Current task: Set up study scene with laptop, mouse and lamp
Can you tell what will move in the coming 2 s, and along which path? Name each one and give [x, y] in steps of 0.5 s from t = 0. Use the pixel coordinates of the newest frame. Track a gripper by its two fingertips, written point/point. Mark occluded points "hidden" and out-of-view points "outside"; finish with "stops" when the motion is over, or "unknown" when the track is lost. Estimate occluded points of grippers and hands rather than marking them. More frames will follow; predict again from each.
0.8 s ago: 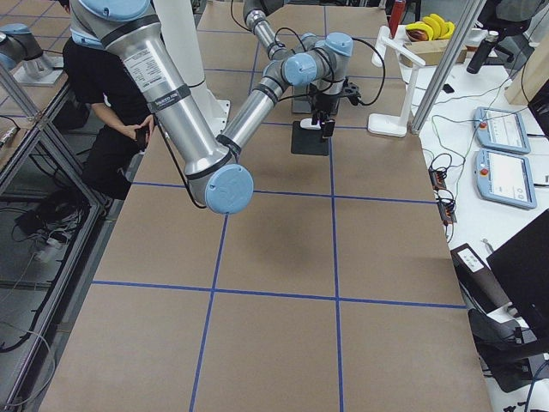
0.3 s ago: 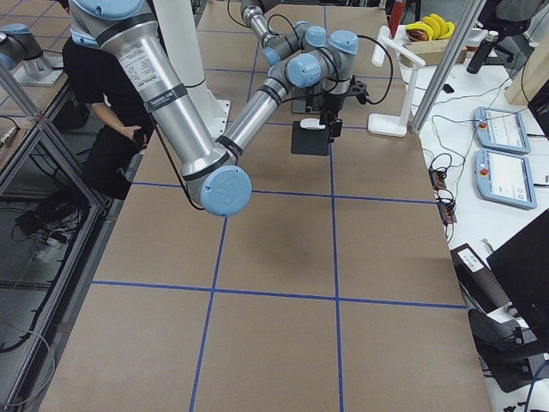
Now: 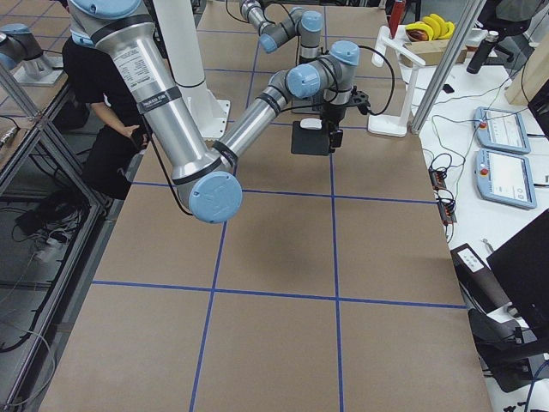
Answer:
robot's left gripper: [304, 88]/[304, 98] [308, 58]/[305, 67] [315, 26]/[312, 35] [321, 5]/[318, 13] [313, 1]/[310, 9]
robot's right gripper: [324, 135]/[331, 152] [332, 164]/[337, 184] [335, 188]/[339, 212] [323, 207]/[324, 233] [315, 216]/[314, 243]

